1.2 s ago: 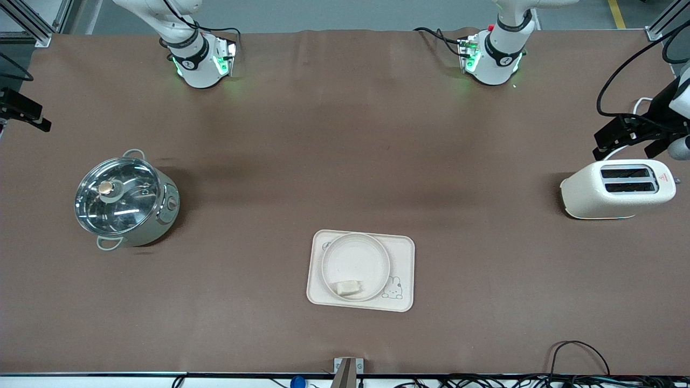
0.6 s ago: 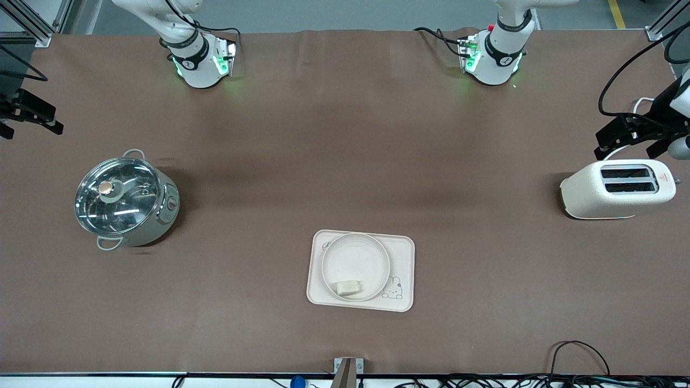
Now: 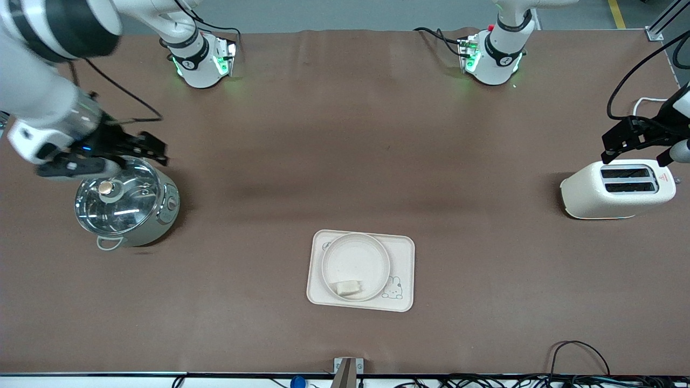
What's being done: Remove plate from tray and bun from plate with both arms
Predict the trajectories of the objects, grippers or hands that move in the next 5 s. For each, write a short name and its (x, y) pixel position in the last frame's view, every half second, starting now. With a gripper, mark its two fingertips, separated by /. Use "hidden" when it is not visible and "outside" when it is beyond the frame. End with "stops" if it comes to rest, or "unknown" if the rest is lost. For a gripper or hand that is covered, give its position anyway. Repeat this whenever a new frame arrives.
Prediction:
round white plate: (356, 266) (356, 266) (356, 266) (356, 266) (356, 266) (357, 254) (360, 228) (363, 202) (364, 191) (364, 186) (363, 183)
small white bun: (347, 288) (347, 288) (347, 288) (347, 288) (347, 288) (349, 276) (353, 249) (358, 222) (359, 210) (359, 204) (359, 200)
robot's left gripper: (606, 160)/(657, 163) (606, 161)/(657, 163) (606, 161)/(657, 163) (606, 161)/(657, 163) (606, 161)/(657, 163) (606, 161)/(657, 163) (606, 161)/(657, 163) (606, 161)/(657, 163) (586, 148)/(634, 150) (439, 175)/(477, 168) (368, 200)/(399, 191)
robot's right gripper: (129, 166)/(167, 163) (237, 207)/(268, 209) (293, 244)/(321, 249) (311, 254)/(329, 257) (317, 261)/(333, 263) (325, 266)/(326, 266) (325, 260)/(326, 261) (333, 213)/(334, 213) (334, 186)/(337, 186) (312, 189)/(334, 189) (219, 202)/(249, 199)

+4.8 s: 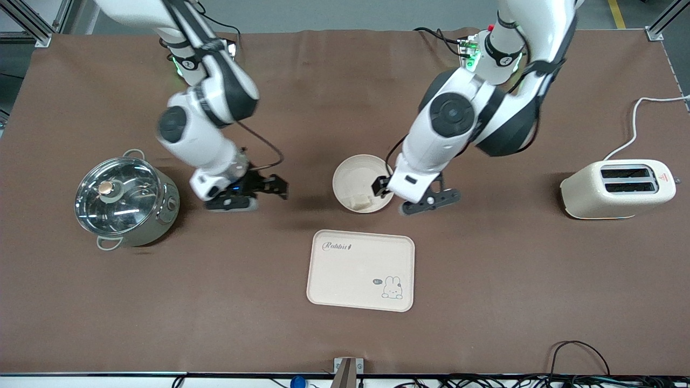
small white bun: (359, 200) hidden hidden hidden hidden hidden hidden (493, 206) stops
robot's left gripper: (382, 194)/(414, 186) (355, 206)/(383, 197) (344, 207)/(370, 197) (352, 205)/(362, 201) (355, 203)/(357, 203) (411, 206)/(413, 206) (492, 227)/(494, 227) (482, 238)/(504, 242) (543, 193)/(587, 199) (579, 149)/(628, 152) (576, 137)/(624, 140)
robot's right gripper: (256, 199)/(285, 197) (157, 191)/(191, 188) (83, 161)/(122, 159) (55, 145)/(97, 145) (35, 130)/(77, 131) (32, 119)/(75, 120) (29, 116)/(72, 117) (34, 116)/(77, 117) (34, 121)/(77, 122) (40, 122)/(84, 122) (42, 123)/(86, 123)

